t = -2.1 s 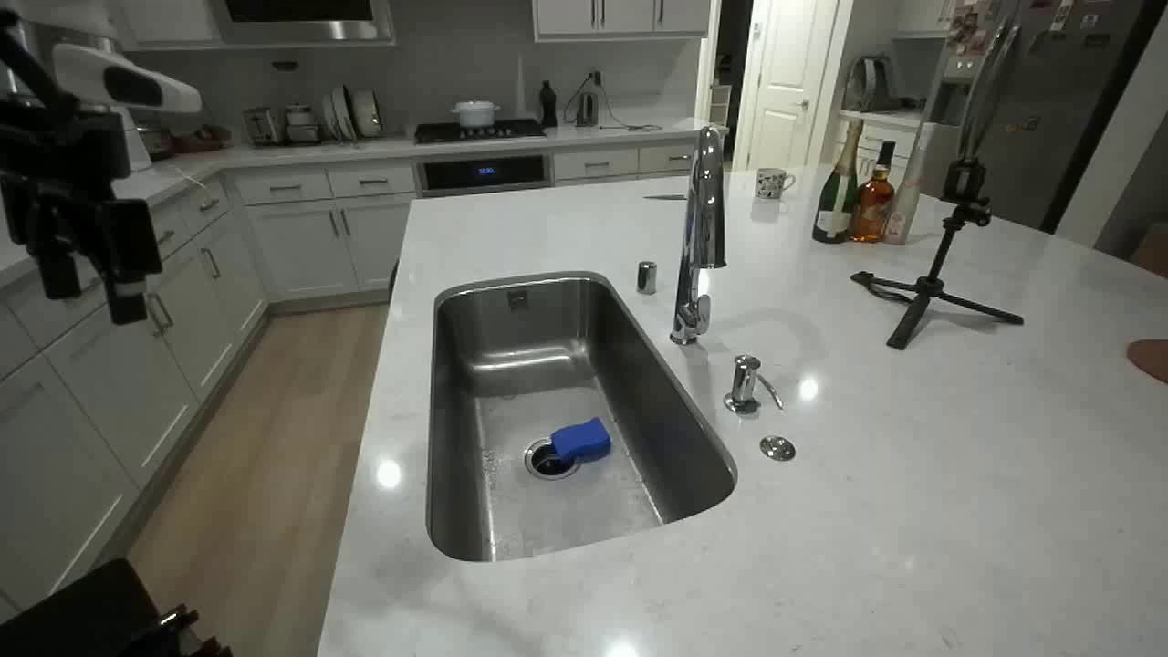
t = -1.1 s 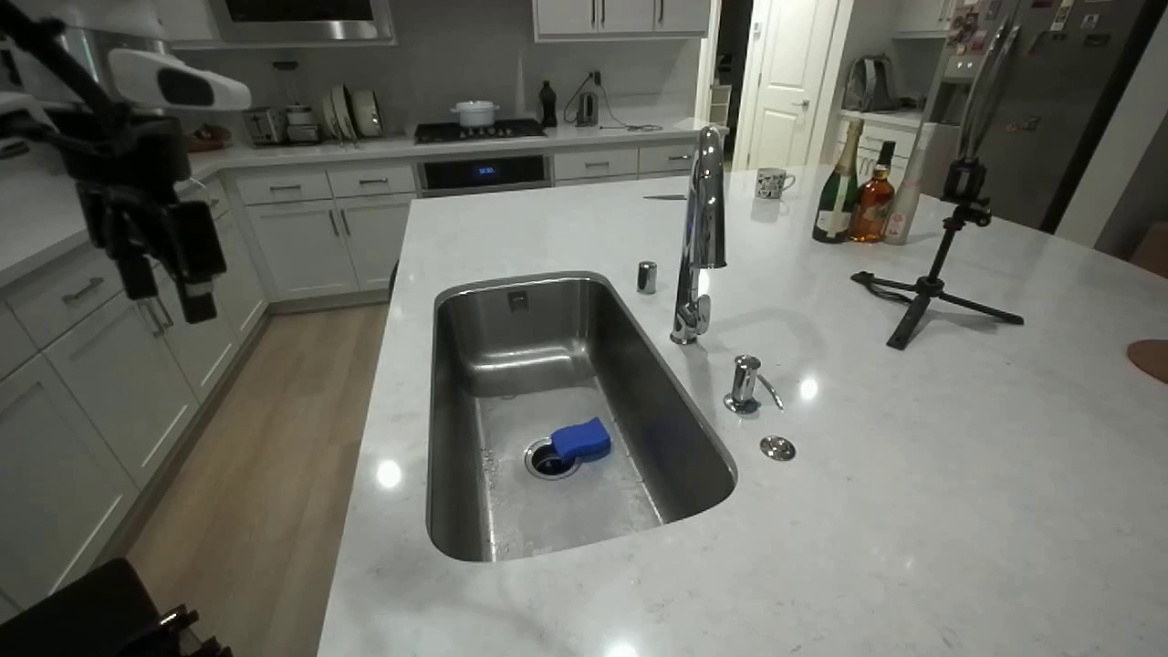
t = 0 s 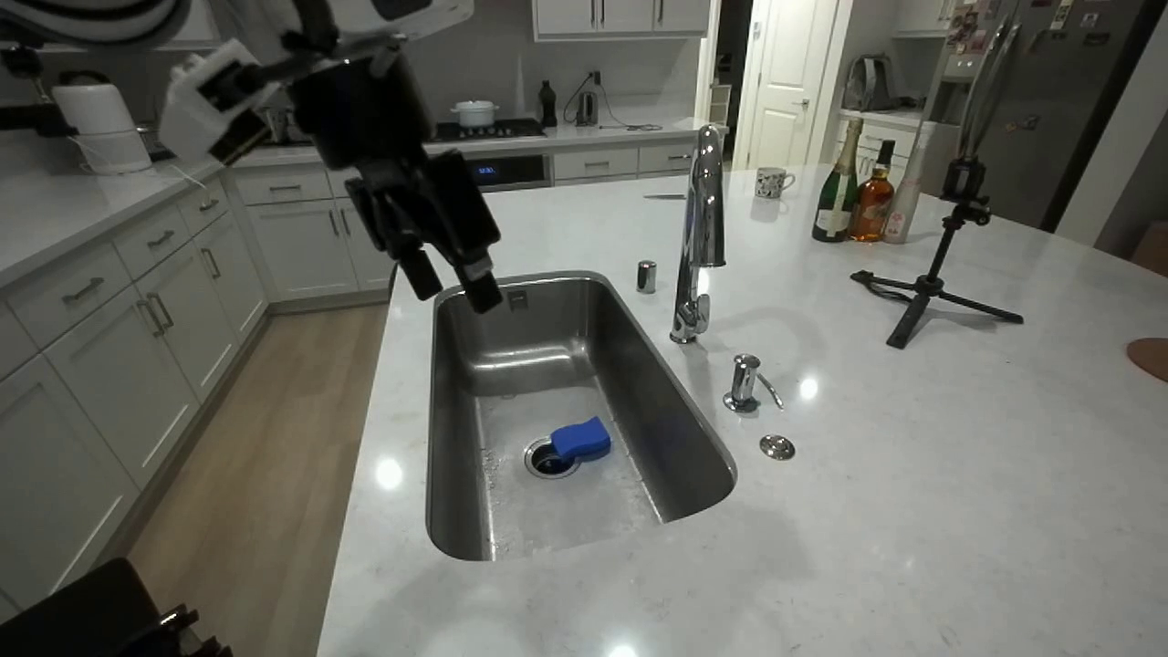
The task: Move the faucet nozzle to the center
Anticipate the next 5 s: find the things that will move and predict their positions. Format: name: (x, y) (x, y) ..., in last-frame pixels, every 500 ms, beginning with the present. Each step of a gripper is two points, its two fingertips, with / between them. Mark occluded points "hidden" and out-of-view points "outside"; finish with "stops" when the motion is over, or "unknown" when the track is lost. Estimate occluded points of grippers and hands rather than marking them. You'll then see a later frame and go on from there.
gripper: (493, 304)/(436, 294) (642, 262)/(580, 261) (729, 200)/(669, 207) (711, 201)/(658, 204) (729, 195)/(687, 196) (769, 168)/(727, 175) (806, 151)/(762, 163) (815, 181)/(785, 187) (778, 186)/(777, 186) (761, 176)/(760, 176) (746, 180)/(745, 181)

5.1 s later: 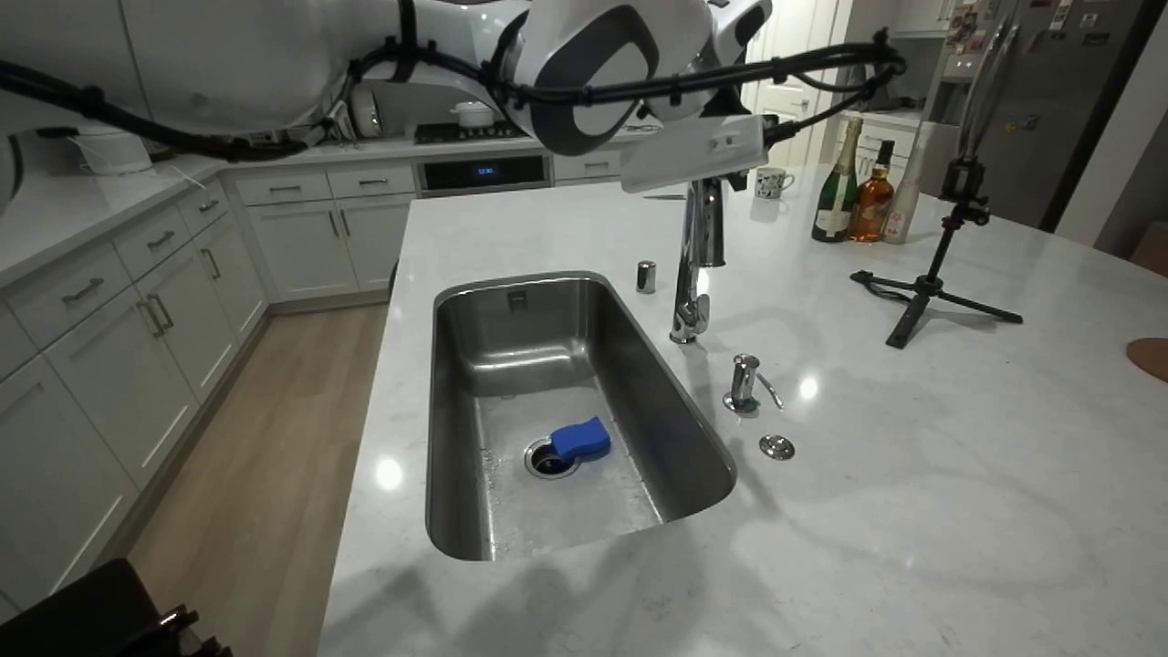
chrome gooseneck faucet: (701, 223) (701, 223) (695, 222) (689, 221) (683, 220) (673, 218) (662, 215) stops
gripper: (743, 183)/(743, 184) (739, 191)/(739, 191) (732, 180)/(731, 180) (719, 180)/(718, 180) (700, 174)/(699, 174) (649, 176)/(649, 176) (658, 197)/(657, 197) (674, 164)/(674, 164) (639, 179)/(638, 179) (615, 183)/(614, 183) (617, 178)/(617, 178)

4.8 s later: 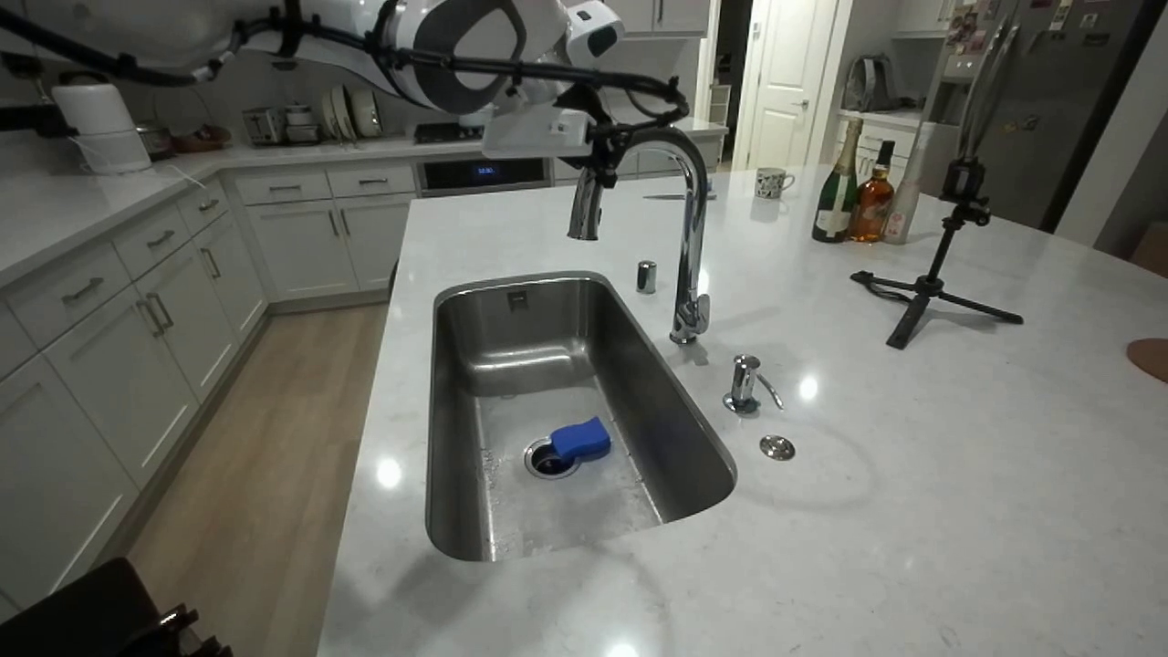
gripper: (613, 182)/(612, 182) (619, 179)/(618, 179) (612, 187)/(612, 187) (611, 187)/(611, 187) (611, 187)/(610, 187) (605, 186)/(604, 186) (562, 177)/(561, 177) (565, 193)/(564, 193) (576, 194)/(576, 194) (524, 161)/(523, 161) (516, 139)/(491, 156)

